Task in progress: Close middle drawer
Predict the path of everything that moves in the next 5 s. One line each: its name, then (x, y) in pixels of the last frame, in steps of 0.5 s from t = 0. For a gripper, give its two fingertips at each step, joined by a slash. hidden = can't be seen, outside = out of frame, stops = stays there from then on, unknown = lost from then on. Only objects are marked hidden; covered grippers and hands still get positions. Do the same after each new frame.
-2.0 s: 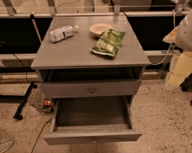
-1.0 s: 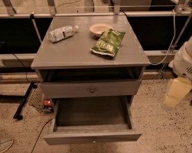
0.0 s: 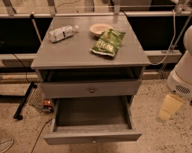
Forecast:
robot gripper: (160, 121)/(170, 86) (151, 129)/(163, 99) (140, 139)/(154, 115) (135, 141)/(149, 121) (130, 144)/(144, 126) (128, 146)/(140, 132) (127, 148)/(137, 139) (127, 149)/(134, 142) (129, 148)/(133, 144) (129, 147)/(131, 144) (127, 145)/(128, 143)

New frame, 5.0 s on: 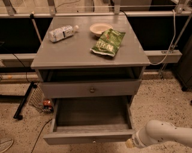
gray wooden drawer with knob: (92, 119) (92, 119) (92, 119) (92, 117) (92, 113) (92, 110) (92, 109) (92, 108) (92, 106) (92, 103) (92, 101)
robot gripper: (127, 145)/(128, 143) (126, 143)/(128, 142) (124, 140)/(126, 140) (122, 136)/(124, 136) (120, 130)/(122, 131) (119, 125)/(120, 127) (118, 124)/(120, 126) (118, 120)/(119, 122) (118, 117)/(119, 118) (117, 112)/(119, 114) (116, 109)/(118, 111)

